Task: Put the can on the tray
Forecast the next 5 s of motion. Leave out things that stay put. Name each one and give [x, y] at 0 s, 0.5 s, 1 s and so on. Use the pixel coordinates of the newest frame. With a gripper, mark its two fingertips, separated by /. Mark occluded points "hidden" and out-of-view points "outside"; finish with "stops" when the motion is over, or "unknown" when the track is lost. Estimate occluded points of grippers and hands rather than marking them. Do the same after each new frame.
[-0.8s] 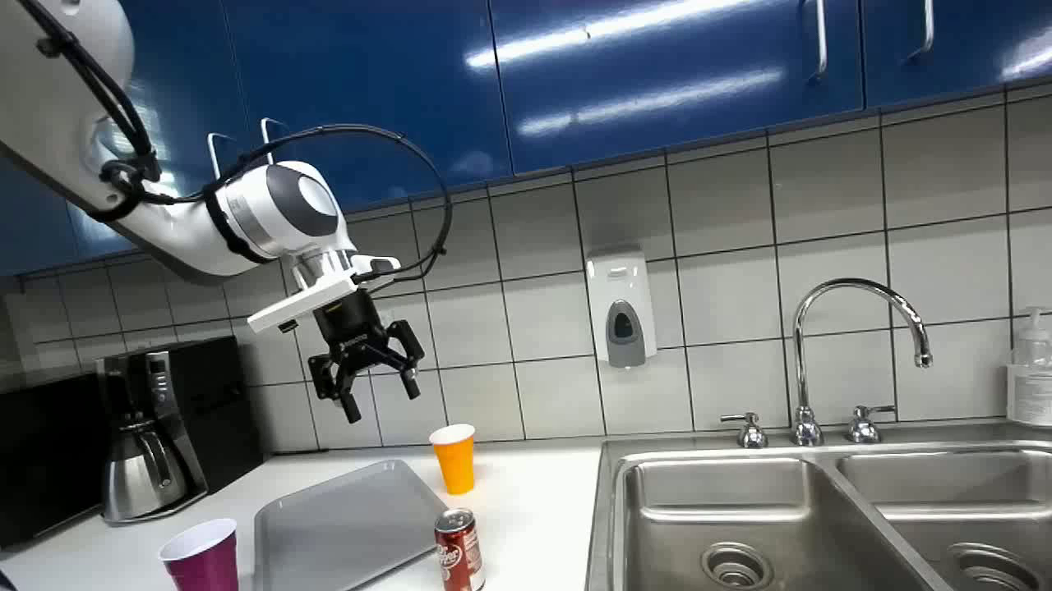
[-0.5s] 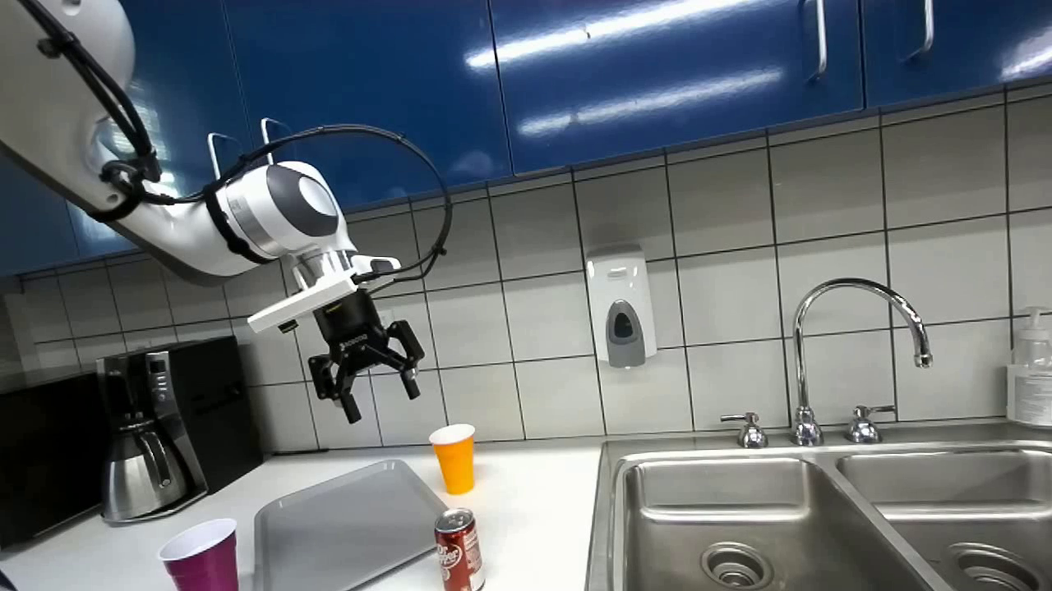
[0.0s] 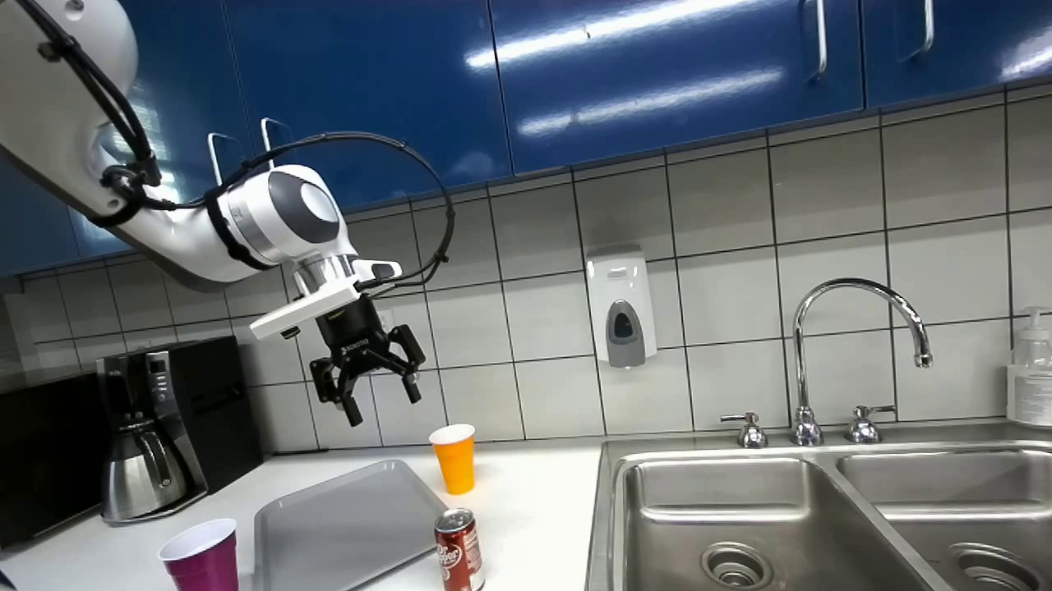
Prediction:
red soda can: [459, 552] [459, 552] [459, 552] [459, 552] [459, 552] [459, 552] [459, 552] [459, 552] [455, 544] [448, 525] [440, 506]
gripper: [417, 401]/[361, 424] [431, 421]/[376, 440] [453, 436]/[399, 453] [467, 459]/[413, 472] [475, 486]/[421, 497] [480, 509]/[425, 518] [485, 529]/[430, 537] [488, 552]/[433, 558] [486, 557]/[443, 562] [485, 552]/[447, 556] [472, 511]/[436, 515]

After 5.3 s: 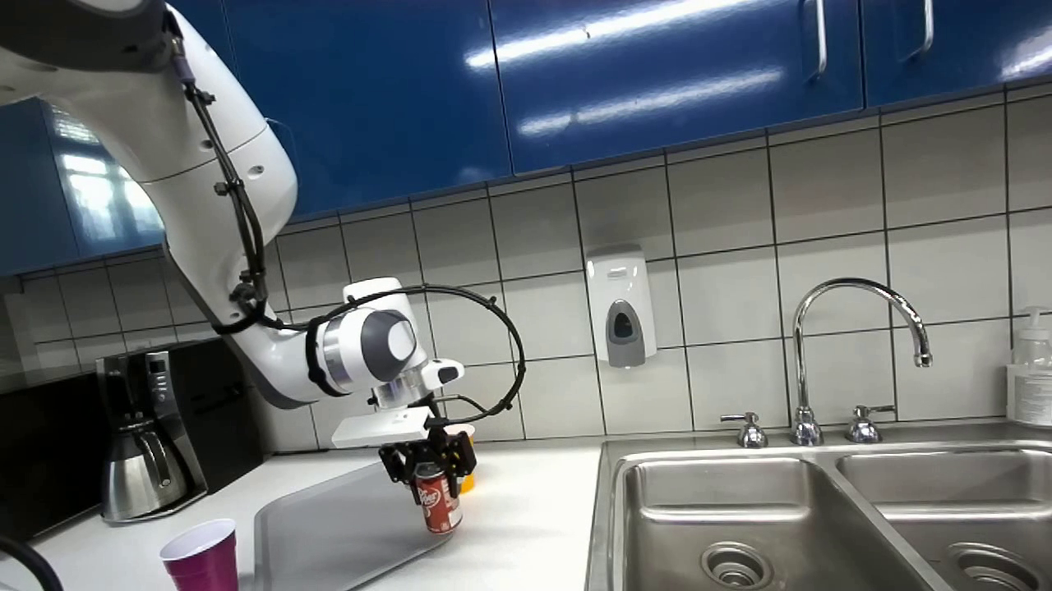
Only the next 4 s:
red soda can: [436, 496] [410, 486] [385, 476] [382, 487] [380, 498] [378, 507] stops
gripper: [459, 498]/[424, 502] [430, 475]/[396, 481] [406, 476]/[372, 482] [396, 491]/[362, 499] [397, 505]/[363, 514] [405, 495]/[357, 507] [405, 473]/[359, 486] [396, 449]/[348, 460] [383, 452]/[330, 463]

